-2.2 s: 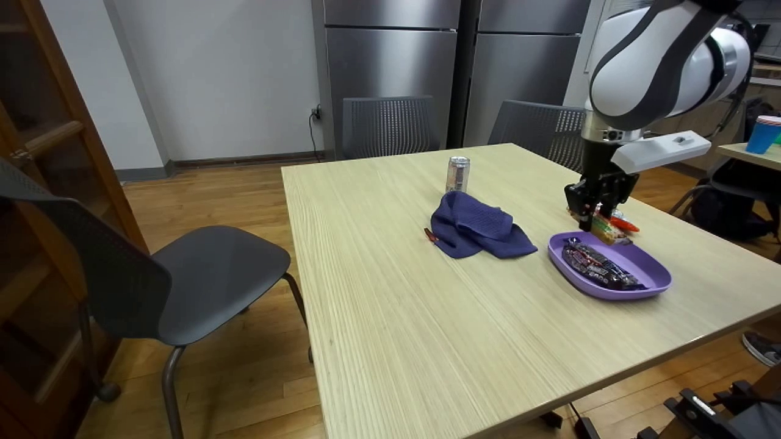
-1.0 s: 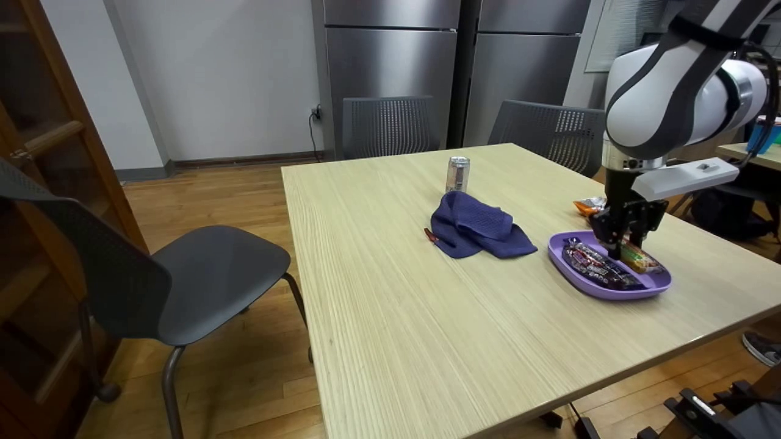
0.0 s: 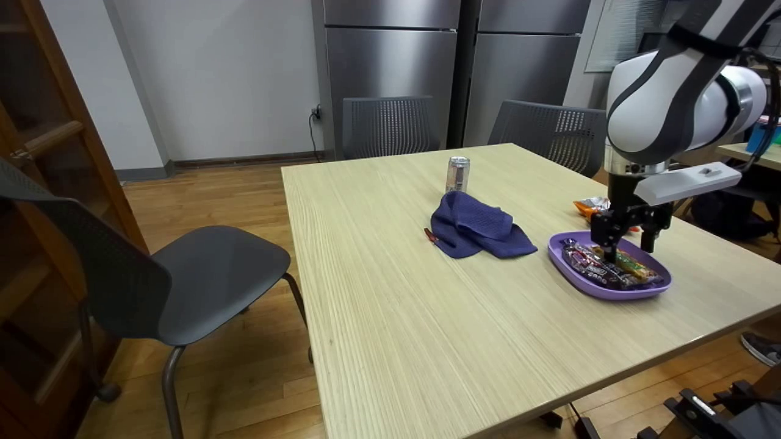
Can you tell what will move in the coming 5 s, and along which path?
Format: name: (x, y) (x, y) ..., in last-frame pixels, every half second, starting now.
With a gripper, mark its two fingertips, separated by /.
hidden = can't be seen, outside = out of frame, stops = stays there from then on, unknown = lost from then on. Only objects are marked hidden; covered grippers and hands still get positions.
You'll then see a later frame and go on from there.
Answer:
gripper: (643, 250)/(612, 261) (647, 241)/(608, 254) (628, 228)/(590, 239) (602, 219)/(564, 228) (586, 213)/(550, 219) (583, 213)/(548, 220) (573, 215)/(537, 219) (559, 219)/(523, 216) (540, 226)/(506, 218) (524, 230)/(492, 219) (509, 231)/(479, 219)

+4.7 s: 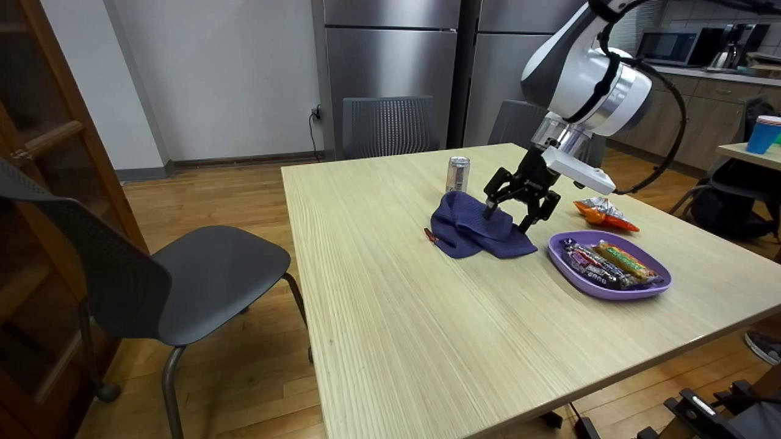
gripper: (519, 231)/(487, 220) (506, 230)/(475, 218) (502, 231)/(472, 219) (502, 233)/(472, 221) (502, 234)/(472, 220) (500, 234)/(470, 221) (499, 236)/(470, 222) (494, 237)/(474, 226) (488, 233)/(485, 231) (494, 226)/(493, 225) (509, 209)/(509, 209)

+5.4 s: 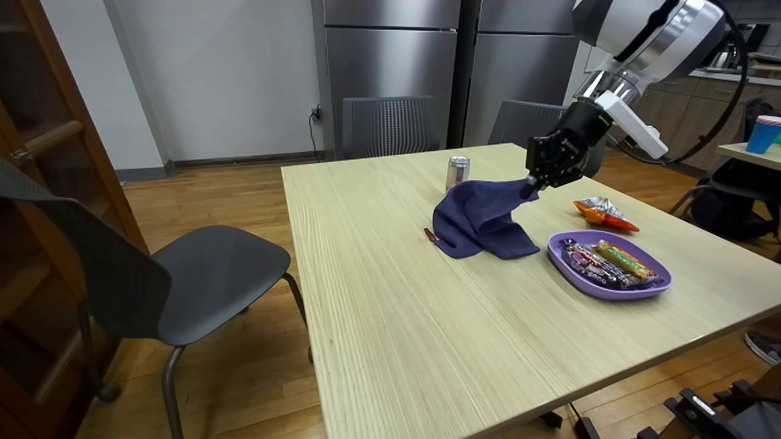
dark blue cloth: (481, 221) (484, 217) (490, 212) (498, 206) (508, 201) (517, 197) (529, 200) (541, 203) (553, 207) (563, 214) (573, 219)
gripper: (525, 199)/(525, 198) (533, 182)/(532, 181) (530, 162)/(529, 161) (532, 138)/(531, 137) (541, 115)/(541, 115) (559, 99)/(558, 98) (581, 102)/(580, 100) (615, 107)/(614, 106) (637, 118)/(636, 116) (657, 146)/(656, 145) (673, 158)/(672, 156)

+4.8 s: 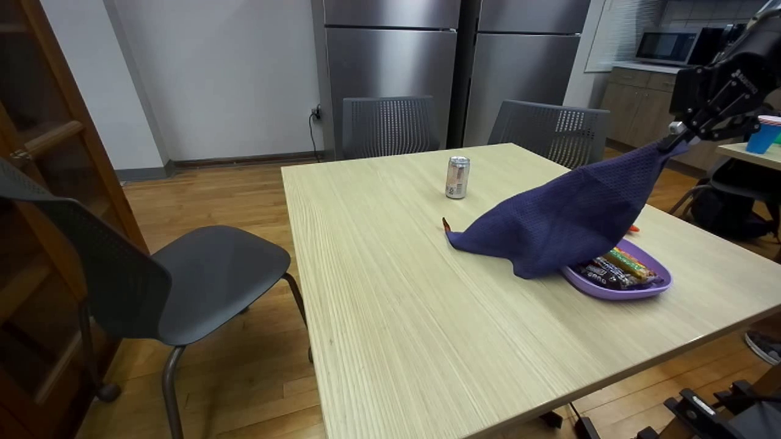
dark blue cloth: (569, 218) (580, 221) (591, 224) (598, 227) (607, 228) (617, 233) (622, 238) (623, 239) (625, 237) (630, 238) (613, 249)
gripper: (666, 155)/(665, 154) (685, 159)/(684, 158) (700, 158)/(699, 157) (707, 158)/(705, 157) (716, 168)/(715, 167) (731, 188)/(729, 187) (739, 206)/(737, 205) (735, 210)/(733, 209) (736, 205)/(734, 204) (743, 209)/(742, 208) (748, 217)/(734, 208)

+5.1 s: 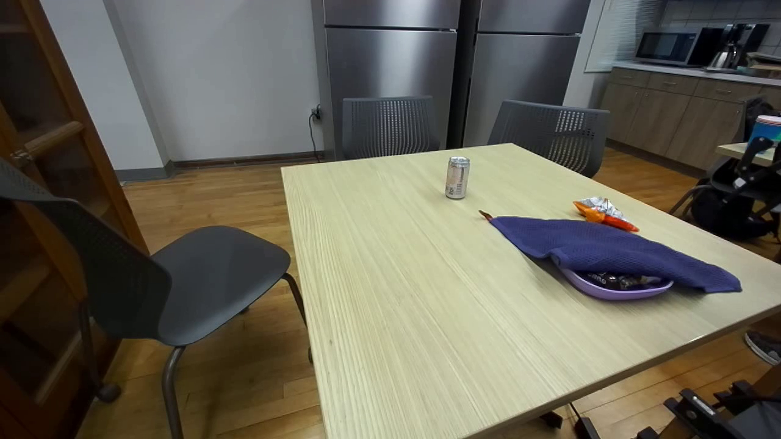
gripper: (752, 219)/(729, 204) (753, 219)/(701, 186) (733, 223)/(681, 191) (729, 243)/(675, 208) (707, 255)/(656, 218) (706, 269)/(656, 229) (694, 276)/(647, 237) (681, 279)/(634, 242) (682, 276)/(634, 240) (670, 277)/(623, 243) (657, 277)/(621, 252)

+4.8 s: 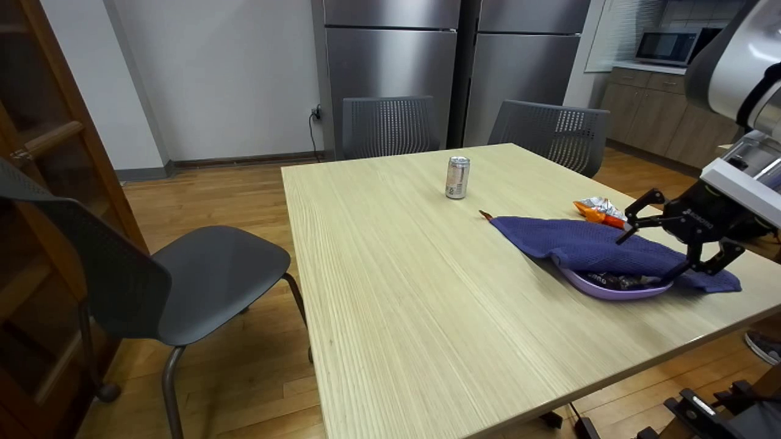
dark blue cloth: (607, 252) (607, 252) (606, 252) (605, 252) (608, 253) (613, 255) (617, 256) (622, 257) (627, 258) stops
gripper: (666, 278)/(620, 246) (645, 272)/(626, 259) (636, 266)/(635, 265) (634, 261)/(633, 260) (644, 257)/(643, 257) (663, 250)/(662, 249) (667, 246)/(666, 246) (667, 241)/(665, 240) (688, 236)/(687, 235) (692, 239)/(691, 238) (680, 244)/(679, 244)

